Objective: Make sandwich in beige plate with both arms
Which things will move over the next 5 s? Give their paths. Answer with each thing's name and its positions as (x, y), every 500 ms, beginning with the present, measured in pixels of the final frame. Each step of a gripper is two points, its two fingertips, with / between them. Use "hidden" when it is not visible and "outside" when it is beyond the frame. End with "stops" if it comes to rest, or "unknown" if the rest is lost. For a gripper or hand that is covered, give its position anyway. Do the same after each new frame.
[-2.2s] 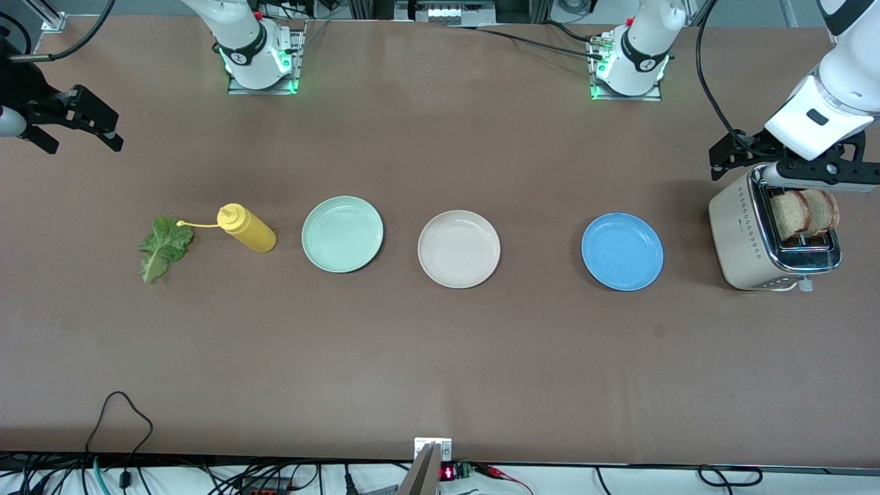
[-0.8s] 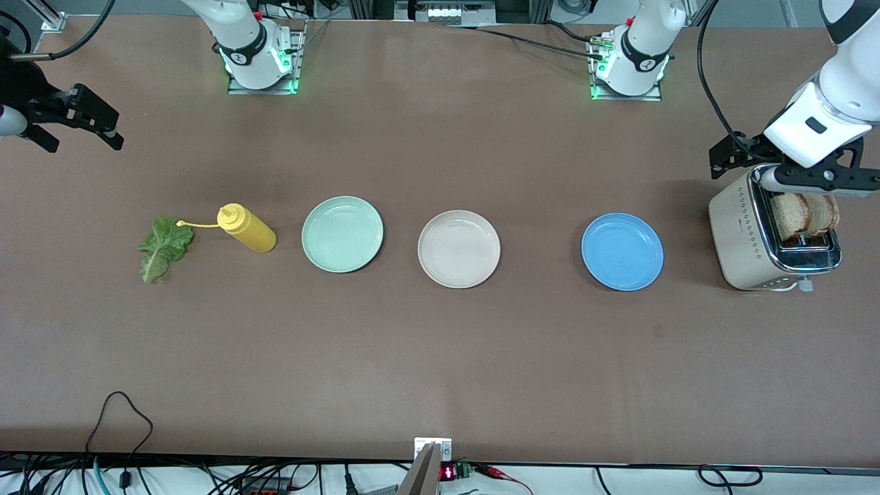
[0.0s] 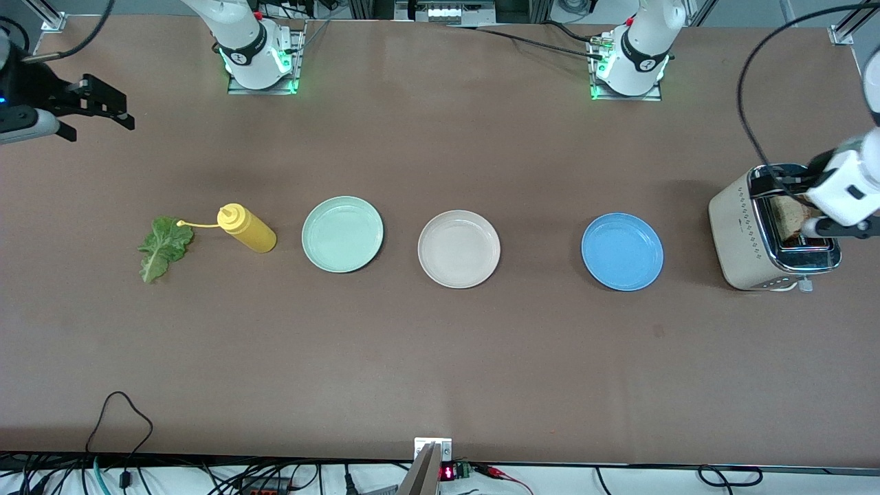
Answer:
yellow mustard bottle: (247, 228) (247, 228) (247, 228) (247, 228) (247, 228) (247, 228) (250, 228) (250, 231) (238, 243) (228, 254) (223, 261)
bread slice: (791, 216) (791, 216) (791, 216) (791, 216) (789, 215) (803, 202) (770, 191) (668, 187) (557, 206) (495, 227) (459, 241)
robot's left gripper: (751, 193)/(803, 192) (799, 203)/(836, 205) (798, 204)/(829, 206) (786, 208)/(811, 209) (792, 208)/(796, 209) (824, 190)/(828, 190) (799, 180)/(803, 181) (691, 176)/(694, 178) (576, 199)/(578, 201) (496, 228)/(497, 230) (476, 233)/(478, 235)
robot's right gripper: (77, 136)/(131, 126) (81, 173)/(117, 148) (127, 199)/(153, 168) (171, 233)/(189, 198) (215, 244)/(228, 210) (241, 250)/(253, 216) (257, 253)/(267, 217) (264, 248)/(271, 224) (260, 256)/(264, 236) (237, 270)/(242, 248) (229, 274)/(236, 251)

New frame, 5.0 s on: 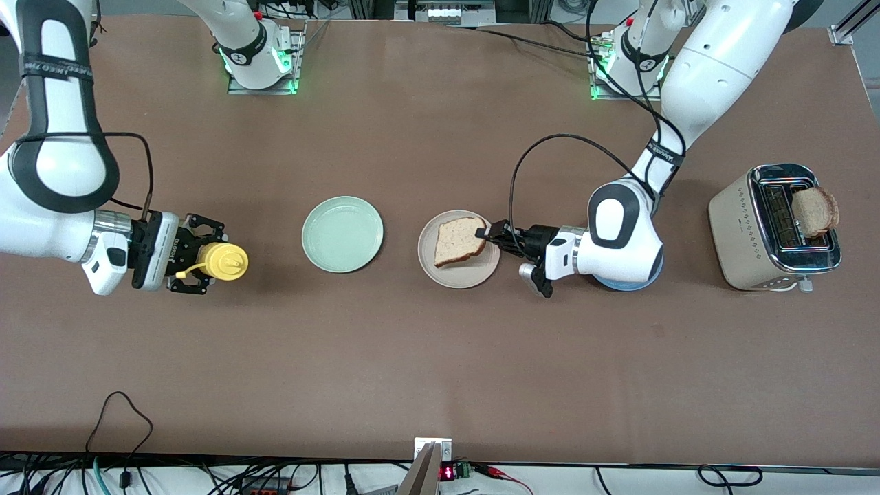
yellow mustard bottle: (221, 261) (242, 262) (272, 260) (295, 259) (327, 253) (359, 248) (387, 246) (404, 249) (401, 251) (398, 252) (357, 250)
robot's left gripper: (477, 233)/(478, 235) (476, 234)/(477, 235) (469, 232)/(470, 233) (480, 232)/(489, 245) (533, 227)/(548, 254) (580, 217)/(604, 244) (649, 212)/(687, 238) (700, 219)/(752, 244) (720, 229)/(778, 243) stops
robot's right gripper: (231, 274)/(237, 250) (245, 271)/(253, 249) (270, 270)/(277, 249) (292, 272)/(300, 251) (322, 264)/(330, 244) (353, 263)/(359, 245) (381, 262)/(383, 246) (398, 266)/(398, 252) (400, 269)/(399, 254) (399, 271)/(400, 256) (352, 269)/(354, 251)

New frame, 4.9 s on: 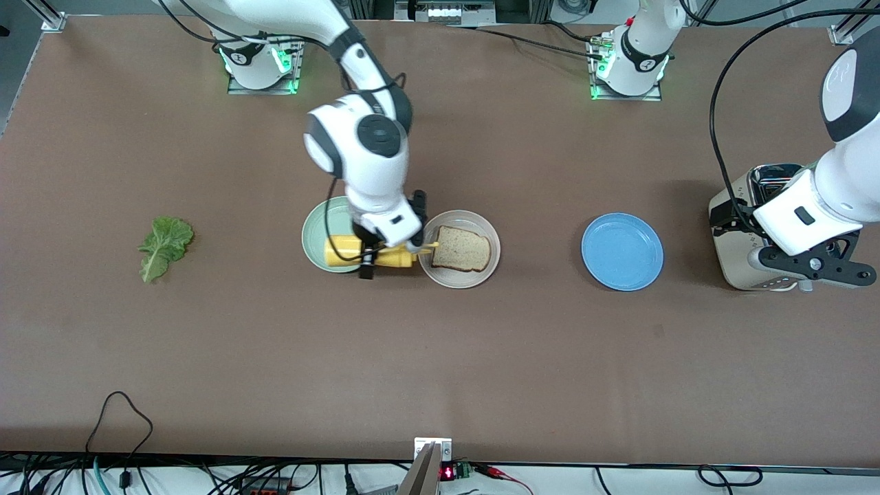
yellow mustard bottle: (371, 253) (310, 239) (281, 227) (253, 220) stops
robot's left gripper: (718, 230)/(776, 242) (716, 235)/(773, 246) (716, 225)/(772, 235) (711, 224)/(768, 235) (703, 207)/(757, 215) (699, 202)/(752, 211) stops
robot's right gripper: (366, 270)/(369, 253) (312, 257)/(316, 237) (284, 246)/(288, 226) (270, 237)/(273, 218) (279, 237)/(282, 220) (274, 240)/(279, 218) (253, 245)/(260, 210) (221, 237)/(226, 202) (163, 242)/(172, 207) (126, 251)/(152, 226) (121, 255)/(156, 245)

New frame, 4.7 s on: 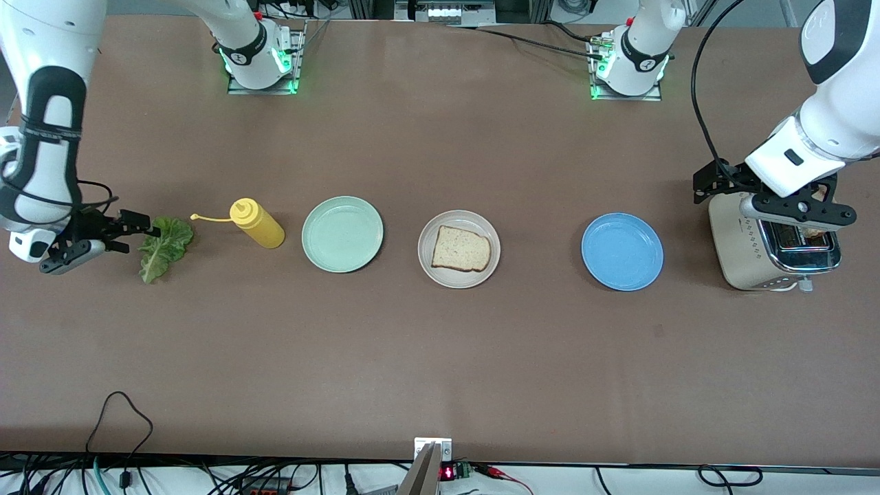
green lettuce leaf: (165, 247) (165, 247) (164, 246) (163, 248) (151, 244) (139, 237) (238, 237) (345, 239) (420, 243) (439, 252) (448, 257)
robot's right gripper: (127, 248)/(156, 233) (123, 258)/(160, 251) (138, 262)/(163, 259) (149, 267)/(153, 267) (137, 266)/(139, 265) (146, 259)/(148, 257) (230, 250)/(231, 247) (360, 238)/(361, 236) (430, 246)/(430, 244) (454, 258)/(454, 257) (462, 269)/(468, 255)

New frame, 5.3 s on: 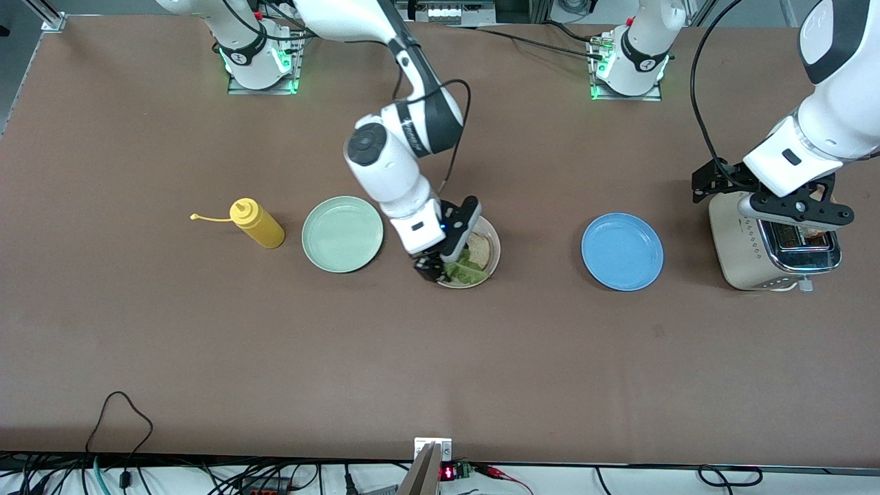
bread slice: (815, 213) (815, 213) (815, 213) (815, 213) (815, 213) (815, 211) (818, 202) (818, 188) (689, 184) (568, 199) (525, 217)
robot's left gripper: (696, 198)/(749, 207) (701, 195)/(753, 201) (757, 196)/(807, 194) (824, 207)/(877, 207) (815, 212)/(854, 215) (812, 209)/(823, 210) (831, 197)/(837, 198) (838, 178)/(845, 180) (700, 173)/(706, 176) (577, 196)/(580, 198) (477, 229)/(480, 231)
robot's right gripper: (446, 279)/(462, 249) (415, 272)/(443, 233) (355, 276)/(391, 245) (224, 269)/(266, 244) (125, 236)/(176, 224) (87, 198)/(142, 194) (88, 174)/(145, 176) (81, 172)/(138, 174) (57, 172)/(113, 176) (54, 173)/(111, 176) (62, 174)/(119, 175)

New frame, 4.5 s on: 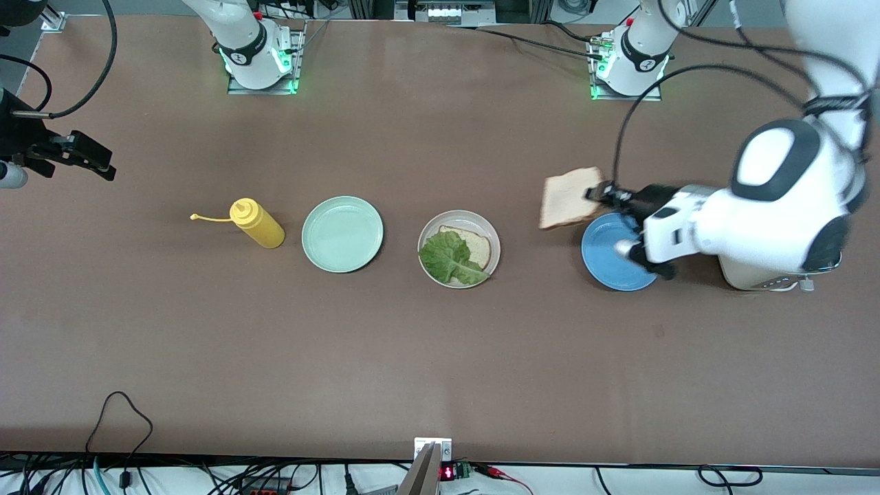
bread slice: (572, 198) (528, 215) (485, 233) (449, 248) stops
robot's left gripper: (587, 193)/(590, 195) (481, 227)/(484, 228) (458, 240)/(460, 241) (464, 244)/(467, 247) (479, 246)/(492, 262) (523, 232)/(540, 258) (579, 221)/(608, 246) (640, 202)/(685, 223) (701, 202)/(757, 214) (723, 186)/(781, 193) (715, 182)/(772, 190)

